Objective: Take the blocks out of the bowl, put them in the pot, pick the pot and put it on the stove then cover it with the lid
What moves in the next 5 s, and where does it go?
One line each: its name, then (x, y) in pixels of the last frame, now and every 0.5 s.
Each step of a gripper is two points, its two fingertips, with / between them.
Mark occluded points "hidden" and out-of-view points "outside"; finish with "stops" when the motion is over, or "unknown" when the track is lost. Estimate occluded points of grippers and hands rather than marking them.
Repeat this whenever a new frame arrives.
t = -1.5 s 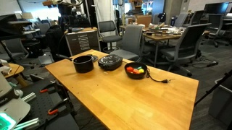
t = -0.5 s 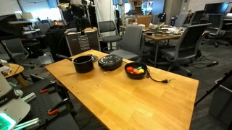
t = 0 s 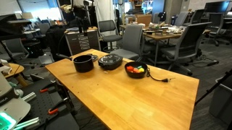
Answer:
red block: (130, 69) (130, 69) (130, 69) (130, 69) (130, 69) (129, 70) (128, 70) (128, 61) (119, 49) (98, 48) (79, 54)
small yellow block: (132, 72) (132, 72) (132, 72) (132, 72) (132, 72) (132, 72) (131, 73) (130, 64) (120, 52) (99, 50) (81, 56)
gripper: (86, 37)/(82, 34) (111, 45)/(107, 40) (123, 58)/(120, 52) (127, 62)/(124, 56) (133, 71)/(131, 65) (133, 76)/(132, 70) (133, 79)/(133, 74) (133, 69)/(133, 64) (125, 52)/(123, 48) (102, 53)/(98, 50) (82, 59)/(77, 57)

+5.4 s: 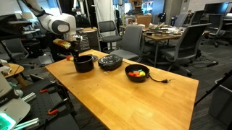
red block: (69, 57) (75, 55) (83, 55) (87, 56) (82, 57) (75, 59) hidden hidden hidden hidden hidden
small yellow block: (72, 59) (78, 56) (86, 56) (89, 57) (85, 58) (78, 59) hidden hidden hidden hidden hidden
gripper: (75, 61)/(69, 59) (80, 56)/(74, 54) (90, 57)/(84, 55) (93, 59)/(87, 56) (89, 60)/(83, 58) (80, 62)/(74, 60) (82, 61)/(75, 60) (87, 60)/(79, 59) (101, 45)/(93, 44) (106, 47)/(99, 46) (130, 53)/(124, 49)

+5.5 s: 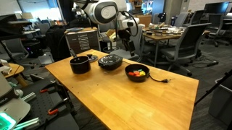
yellow block: (142, 73) (142, 73) (142, 73) (139, 68) (136, 62) (128, 55) (102, 51) (77, 56) hidden hidden hidden
gripper: (133, 56)/(128, 51) (141, 66)/(138, 59) (142, 76)/(140, 69) (143, 79)/(141, 73) (142, 72)/(139, 67) (132, 58)/(127, 55) (107, 54)/(101, 52) (80, 61)/(74, 59) (72, 61)/(66, 59) (80, 61)/(73, 60) (89, 63)/(81, 62)

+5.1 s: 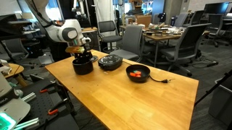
orange block: (138, 73) (138, 73) (138, 73) (138, 73) (138, 73) (138, 73) (139, 73) (139, 73) (138, 66) (132, 53) (112, 45)
orange block: (138, 76) (138, 76) (138, 76) (138, 76) (138, 76) (138, 76) (140, 75) (141, 75) (141, 68) (136, 55) (116, 46)
gripper: (90, 62)/(82, 62) (99, 49)/(91, 51) (118, 48)/(110, 47) (122, 53)/(115, 51) (135, 63)/(131, 57) (139, 73)/(138, 66) (143, 83)/(142, 76) (140, 80)/(140, 74) (141, 75)/(140, 70) (136, 56)/(132, 53) (115, 48)/(109, 46)

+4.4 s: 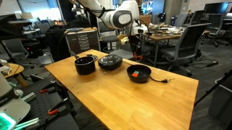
orange block: (136, 55) (116, 45) (101, 49) (86, 54) (81, 60) (84, 64) hidden hidden hidden hidden hidden
orange block: (140, 57) (120, 46) (105, 50) (90, 55) hidden hidden hidden hidden hidden hidden hidden
gripper: (139, 60)/(135, 57) (120, 48)/(114, 46) (93, 52)/(87, 50) (79, 59)/(73, 58) (86, 61)/(81, 60) (89, 59)/(82, 58) (107, 49)/(99, 47) (113, 49)/(106, 47) (135, 52)/(129, 47) (138, 69)/(135, 63) (139, 80)/(137, 72)

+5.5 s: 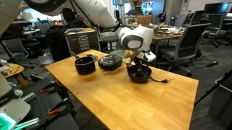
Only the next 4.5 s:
black bowl: (139, 73) (135, 70) (133, 69) stops
red-orange block: (135, 75) (130, 71) (129, 67) (122, 61) (107, 54) (93, 47) (82, 56) hidden hidden hidden
gripper: (137, 79)/(136, 73) (131, 74)/(131, 70) (132, 70)/(131, 66) (133, 63)/(132, 60) (122, 48)/(119, 46) (97, 46)/(94, 44) (84, 57)/(81, 55) (86, 59)/(80, 56) (104, 46)/(97, 44) (113, 46)/(107, 43)

